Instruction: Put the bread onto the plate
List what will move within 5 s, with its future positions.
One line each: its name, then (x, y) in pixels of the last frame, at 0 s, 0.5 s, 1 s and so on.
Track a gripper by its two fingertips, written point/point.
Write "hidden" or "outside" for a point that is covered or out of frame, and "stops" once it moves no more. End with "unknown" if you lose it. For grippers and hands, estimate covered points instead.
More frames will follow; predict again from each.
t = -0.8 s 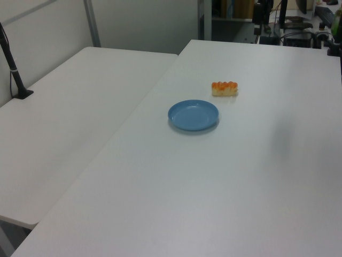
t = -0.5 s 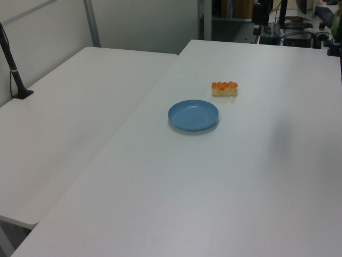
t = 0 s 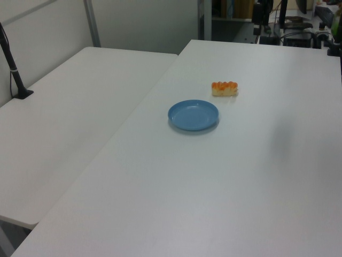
orange-topped bread roll: (224, 89) (224, 89) (224, 89) (224, 89) (224, 89) (224, 89) (224, 89) (222, 87) (217, 89) (210, 103) (204, 109)
blue round plate: (193, 115) (193, 115) (193, 115) (193, 115) (193, 115) (193, 115) (193, 115) (193, 115) (193, 115) (192, 115) (186, 117)
gripper: (265, 26)/(257, 35) (265, 25)/(257, 35) (265, 23)/(255, 32) (264, 23)/(253, 32) (239, 52)/(230, 64) (230, 73)/(222, 85) (229, 83)/(222, 96) (225, 84)/(221, 90) (219, 86)/(217, 88) (209, 102)/(208, 103) (204, 108)/(200, 110)

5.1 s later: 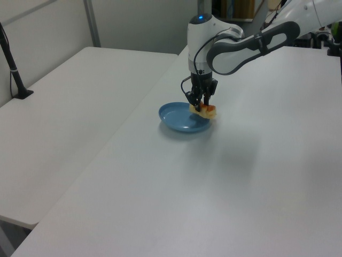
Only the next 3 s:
gripper: (206, 106)/(198, 111) (210, 100)/(192, 110) (210, 96)/(191, 104) (224, 62)/(204, 69) (244, 38)/(230, 47) (269, 15)/(259, 24) (271, 19)/(262, 29)

